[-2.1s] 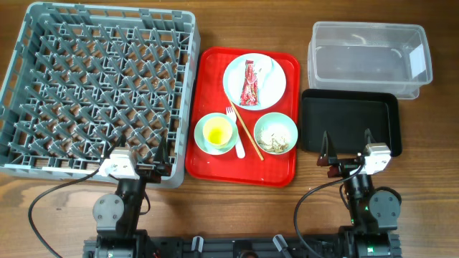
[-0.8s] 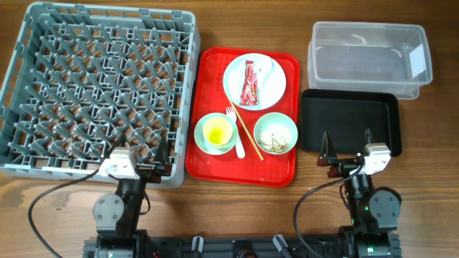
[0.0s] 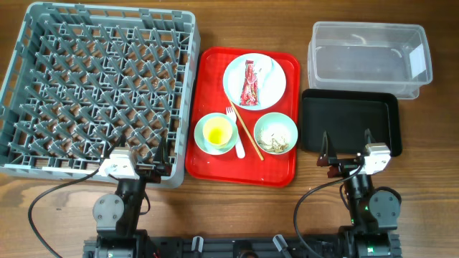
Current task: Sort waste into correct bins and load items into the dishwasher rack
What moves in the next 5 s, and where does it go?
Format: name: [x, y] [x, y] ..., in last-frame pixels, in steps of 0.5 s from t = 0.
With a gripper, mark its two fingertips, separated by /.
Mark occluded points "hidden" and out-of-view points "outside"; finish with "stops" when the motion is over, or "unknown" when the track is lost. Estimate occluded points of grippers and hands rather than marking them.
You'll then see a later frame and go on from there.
crumpled white napkin: [263, 72] [263, 72] [263, 72] [263, 72] [263, 72] hidden hidden hidden hidden hidden [336, 57]
robot's left gripper: [125, 135]/[162, 137] [125, 137]/[161, 137] [125, 137]/[161, 132] [124, 132]/[161, 126] stops
robot's right gripper: [326, 132]/[365, 130] [324, 129]/[362, 127] [316, 107]/[353, 105] [309, 87]/[344, 85] [270, 46]/[307, 43] [248, 58]/[277, 65] [250, 60]/[272, 70] [256, 61]/[273, 72] [262, 69]/[268, 72] [299, 39]/[300, 39] [341, 24]/[362, 33]

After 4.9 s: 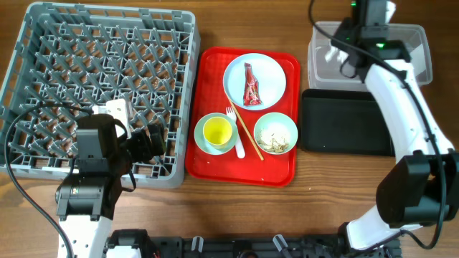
crumpled white napkin: [335, 54] [340, 66] [341, 71] [341, 71] [341, 71] [341, 71] [341, 71] hidden [341, 71] stops
red wrapper: [252, 85] [252, 85] [253, 86] [255, 87] [268, 82] [321, 52] [326, 56] hidden [321, 62] stops
robot's right gripper: [344, 29]/[362, 38] [274, 45]/[297, 47] [240, 85]/[263, 85] [250, 91]/[260, 91] [256, 92]/[257, 92] [319, 41]/[321, 42] [331, 33]/[363, 48] [291, 93]/[317, 97] [246, 126]/[267, 123] [250, 134]/[260, 134] [256, 131]/[257, 131]

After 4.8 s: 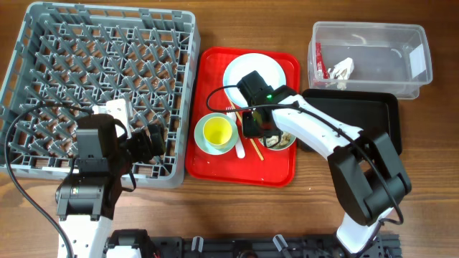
light green bowl: [276, 130] [277, 129] [277, 128] [277, 128] [277, 128] [288, 122] [298, 115] [308, 112] [316, 111] [331, 108] [336, 102]
rice and food scraps: [276, 136] [277, 135] [278, 134] [278, 134] [278, 134] [291, 128] [304, 121] [315, 121] [326, 125] [337, 132] [339, 131]
robot's right gripper: [255, 132]/[256, 132] [251, 131]/[262, 131] [250, 126]/[260, 125] [254, 127]/[258, 127] [257, 128]/[258, 128] [263, 110]/[263, 110] [292, 97]/[293, 97] [290, 105]/[290, 105] [318, 101]/[318, 101] [338, 95]/[338, 95] [348, 90]/[348, 91]

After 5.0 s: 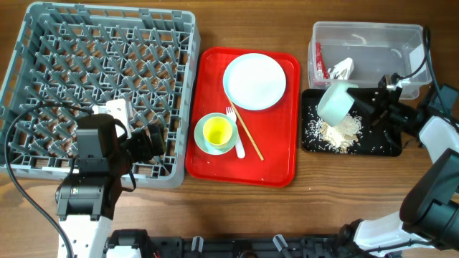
light green bowl: [336, 102] [336, 102] [336, 101] [328, 104] [307, 103] [268, 70] [253, 78] [247, 82] stops
yellow cup: [217, 132] [217, 132] [217, 132] [217, 132] [217, 132] [217, 132] [217, 132] [217, 132] [217, 132] [220, 131] [224, 121]
robot's right gripper: [348, 90]/[348, 91] [349, 88]/[349, 88] [345, 92]/[345, 92] [339, 94]/[339, 94] [303, 98]/[303, 98] [258, 75]/[258, 75] [239, 88]/[240, 88] [237, 101]/[246, 96] [223, 112]/[235, 107] [231, 128]/[233, 127] [235, 119]/[236, 119]

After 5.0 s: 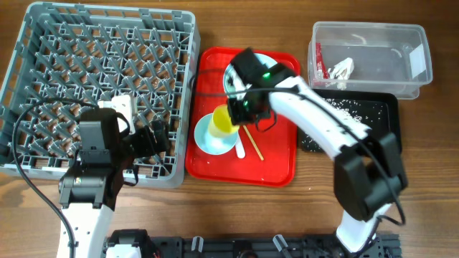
yellow cup: [224, 121] [235, 71] [216, 86] [201, 99] [196, 97] [179, 90] [154, 95] [126, 107] [119, 114] [123, 117] [123, 118]
robot's left gripper: [131, 129]/[167, 124] [165, 93]/[193, 102] [187, 78]/[205, 104] [201, 92]/[207, 119] [202, 94]/[207, 116] [179, 89]/[184, 100] [147, 105]/[158, 102] [110, 124]/[126, 117] [112, 121]/[127, 113] [104, 109]/[137, 94] [184, 105]/[219, 109]
robot's right gripper: [235, 119]/[236, 119] [248, 73]/[248, 73] [229, 85]/[229, 85] [209, 101]/[209, 101] [209, 102]/[209, 102] [222, 88]/[228, 90] [276, 90]/[287, 93] [309, 89]/[323, 91] [310, 89]/[324, 91] [310, 90]/[326, 91] [328, 89]/[345, 92]

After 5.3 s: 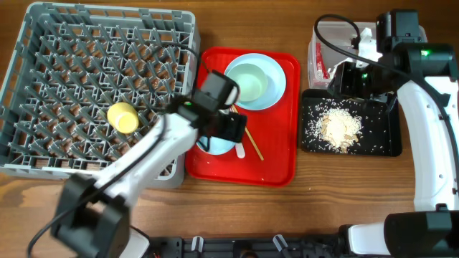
light green bowl: [246, 82] [246, 82] [246, 82] [246, 82] [246, 82] [246, 82] [246, 82] [246, 82] [246, 82] [244, 82] [236, 82]
light blue bowl: [216, 134] [215, 131] [193, 98] [161, 62] [143, 53] [133, 57] [125, 65] stops
robot's left gripper: [216, 123]/[242, 130] [233, 140]/[234, 141] [227, 99]/[227, 99] [167, 55]/[167, 55] [153, 49]/[153, 49] [130, 57]/[132, 55] [100, 71]/[103, 61] [113, 57]/[133, 48] [217, 56]/[248, 65] [249, 83]/[269, 92] [249, 94]/[250, 94]
robot's right gripper: [329, 89]/[346, 92] [329, 89]/[346, 92] [329, 89]/[346, 92] [329, 89]/[346, 92] [329, 89]/[346, 93] [329, 91]/[346, 94] [329, 91]/[346, 94] [341, 86]/[362, 93] [350, 84]/[374, 95] stops

